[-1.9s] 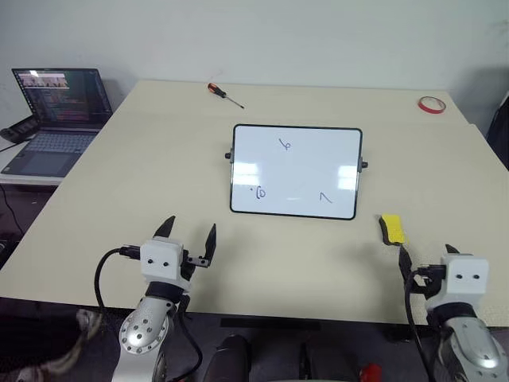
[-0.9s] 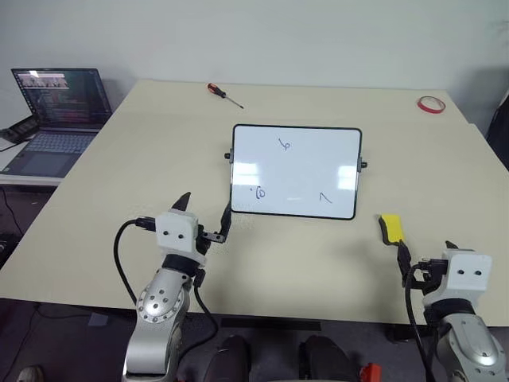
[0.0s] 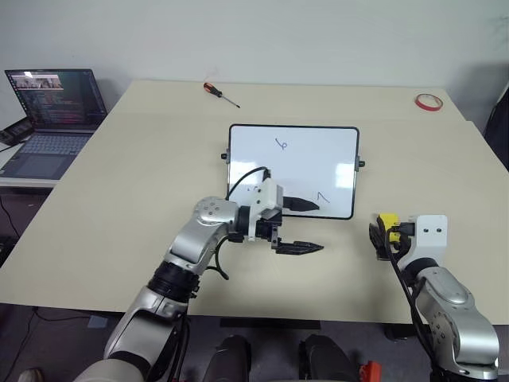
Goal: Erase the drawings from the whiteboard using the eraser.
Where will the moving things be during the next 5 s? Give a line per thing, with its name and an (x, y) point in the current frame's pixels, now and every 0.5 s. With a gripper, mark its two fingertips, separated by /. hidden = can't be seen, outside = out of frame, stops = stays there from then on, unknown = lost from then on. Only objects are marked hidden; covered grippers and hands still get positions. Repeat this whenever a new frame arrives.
yellow and black eraser: (391, 229) (391, 229) (389, 228) (390, 226) (394, 201) (377, 161) (322, 149) (287, 140) (281, 138) (286, 133) (278, 152)
left gripper: (320, 208)/(324, 247) (328, 213)/(328, 252) (326, 209)/(327, 248) (323, 205)/(325, 244) (304, 177)/(317, 211) (259, 157)/(286, 180) (240, 163)/(270, 182) (235, 166)/(265, 183) (237, 163)/(268, 180) (240, 160)/(269, 180) (240, 159)/(270, 179)
right gripper: (371, 224)/(411, 221) (376, 219)/(409, 220) (377, 218)/(402, 219) (380, 217)/(401, 217) (382, 193)/(405, 195) (365, 155)/(389, 157) (311, 147)/(332, 144) (277, 139)/(295, 133) (272, 140)/(290, 132) (278, 136)/(295, 125) (270, 154)/(285, 144)

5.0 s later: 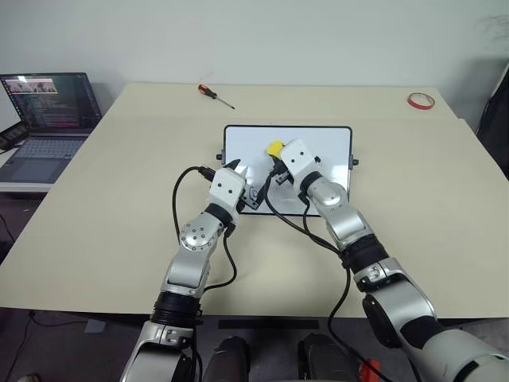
yellow and black eraser: (278, 152) (284, 147) (291, 141) (279, 151) (305, 155) (349, 209) (373, 222) (347, 204) (329, 196) (329, 202) (343, 212)
left gripper: (240, 159)/(270, 179) (243, 161)/(273, 181) (246, 163)/(275, 182) (245, 168)/(275, 186) (246, 181)/(275, 204) (248, 211)/(274, 238) (246, 214)/(272, 241) (247, 200)/(273, 226) (249, 195)/(276, 221) (248, 195)/(275, 222) (232, 201)/(261, 224)
right gripper: (270, 154)/(285, 144) (276, 149)/(293, 139) (283, 144)/(300, 134) (271, 154)/(287, 143) (293, 156)/(312, 148) (332, 207)/(353, 199) (354, 216)/(376, 210) (334, 202)/(351, 193) (319, 198)/(334, 187) (320, 204)/(335, 194) (331, 211)/(348, 203)

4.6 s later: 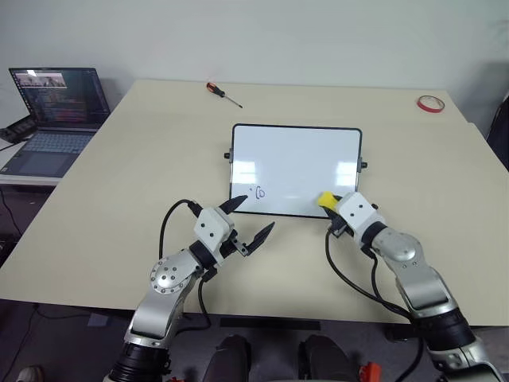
yellow and black eraser: (330, 204) (346, 214) (362, 223) (355, 218) (283, 177) (252, 169) (247, 208) (270, 172) (254, 207) (293, 177) (344, 204)
left gripper: (247, 195)/(274, 222) (228, 202)/(258, 224) (209, 210)/(242, 227) (200, 211)/(234, 226) (204, 203)/(238, 219) (202, 195)/(237, 213) (200, 197)/(236, 214) (206, 197)/(239, 214) (206, 199)/(239, 216) (215, 196)/(247, 215) (279, 195)/(298, 225)
right gripper: (321, 206)/(336, 196) (334, 213)/(351, 204) (346, 219)/(366, 213) (337, 213)/(358, 207) (269, 177)/(285, 167) (245, 173)/(258, 161) (242, 214)/(253, 200) (262, 175)/(276, 164) (248, 213)/(259, 198) (282, 177)/(298, 168) (330, 201)/(349, 193)

